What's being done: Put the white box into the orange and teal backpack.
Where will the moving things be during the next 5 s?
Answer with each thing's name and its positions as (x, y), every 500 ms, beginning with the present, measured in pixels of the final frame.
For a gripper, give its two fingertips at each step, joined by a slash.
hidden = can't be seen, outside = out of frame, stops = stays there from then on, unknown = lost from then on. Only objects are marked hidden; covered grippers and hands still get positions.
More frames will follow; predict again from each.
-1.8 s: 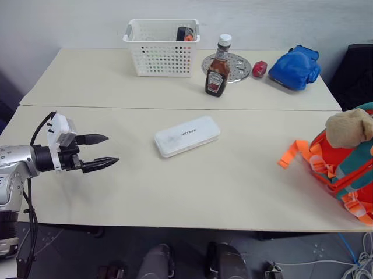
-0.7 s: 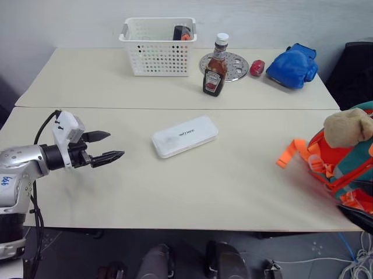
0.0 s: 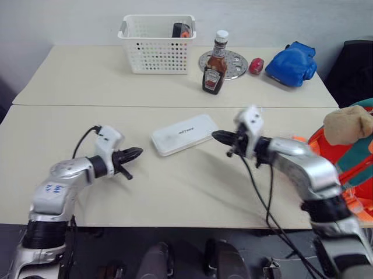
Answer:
white plastic box: (186, 136) (184, 135) (182, 134) (171, 146) (169, 149) (175, 149) (178, 150) (180, 148) (183, 144) (184, 140) (186, 135)
orange and teal backpack: (351, 163) (348, 158) (344, 152) stops
beige plush bear keychain: (349, 128) (344, 124) (339, 120) stops
left gripper: (142, 149)/(143, 151) (146, 147)/(148, 149) (150, 145)/(152, 147) (134, 147)/(136, 149) (137, 140)/(134, 143) (148, 141)/(142, 144) (152, 145)/(145, 147) (162, 147)/(155, 149) (172, 144)/(166, 146) (175, 142)/(170, 143) (178, 141)/(174, 141)
right gripper: (212, 134)/(213, 133) (213, 131)/(214, 129) (214, 127)/(216, 126) (206, 151)/(207, 149) (207, 152)/(209, 150) (211, 152)/(212, 151) (213, 153)/(215, 152) (215, 154)/(216, 152) (215, 157)/(216, 155) stops

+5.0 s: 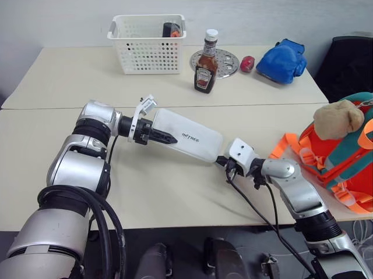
white plastic box: (186, 135) (180, 132) (189, 135) (194, 133) (195, 129) (193, 125) (189, 121) (187, 118) (185, 115) (185, 113) (173, 103)
orange and teal backpack: (344, 152) (344, 152) (347, 157) (349, 159) (348, 152) (347, 148) (347, 150) (346, 149) (344, 146) (342, 143) (312, 143)
beige plush bear keychain: (339, 120) (339, 120) (344, 124) (346, 125) (342, 113) (338, 105) (339, 109) (340, 105) (339, 97) (337, 91) (269, 115)
left gripper: (178, 141)/(174, 141) (168, 140)/(164, 138) (172, 149)/(168, 146) (175, 150)/(172, 146) (177, 147)/(174, 143) (176, 143)/(173, 140) (174, 141)/(170, 138) (173, 138)/(169, 135) (171, 135)/(168, 132) (170, 133)/(167, 130) (161, 122)/(158, 120)
right gripper: (214, 159)/(216, 158) (218, 159)/(220, 157) (284, 196)/(302, 187) (340, 188)/(357, 179) (343, 151)/(352, 148) (333, 137)/(340, 136) (330, 150)/(341, 151) (317, 145)/(341, 148) (312, 136)/(329, 137) (307, 130)/(314, 129) (272, 169)/(277, 168)

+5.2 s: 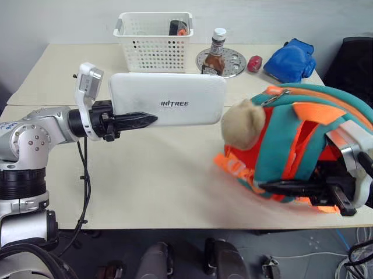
white plastic box: (168, 99) (157, 106) (178, 105) (189, 120) (196, 126) (198, 120) (214, 119) hidden hidden hidden hidden
orange and teal backpack: (300, 143) (290, 163) (288, 165) (289, 164) (289, 163) (286, 161) (286, 160) (283, 157) (279, 153) (275, 148) (274, 148)
beige plush bear keychain: (242, 125) (234, 153) (235, 160) (237, 159) (238, 159) (234, 156) (227, 149) stops
left gripper: (158, 118)/(155, 116) (146, 127)/(143, 123) (163, 124)/(161, 120) (173, 137)/(171, 132) (179, 141)/(178, 135) (180, 136)/(179, 130) (200, 138)/(199, 131) (206, 148)/(207, 136) (198, 151)/(201, 131) (191, 153)/(196, 126) (212, 150)/(213, 119)
right gripper: (258, 185)/(262, 183) (267, 221)/(270, 219) (266, 226)/(270, 223) (264, 222)/(267, 220) (261, 220)/(264, 218) (257, 219)/(260, 217) (253, 216)/(257, 214) (248, 211)/(251, 208) (242, 202)/(245, 200) (237, 194)/(240, 192) (235, 191)/(237, 190)

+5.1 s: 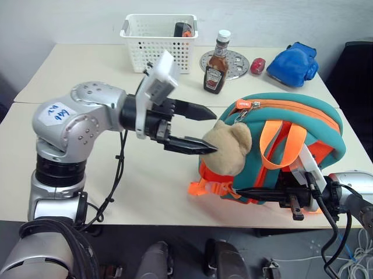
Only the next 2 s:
orange and teal backpack: (274, 148) (274, 148) (272, 151) (266, 151) (265, 148)
beige plush bear keychain: (226, 148) (227, 151) (208, 142) (179, 133) (177, 161)
left gripper: (218, 149)/(217, 117) (222, 156)/(223, 130) (204, 139)/(202, 127) (176, 131)/(175, 119) (174, 159)/(174, 150)

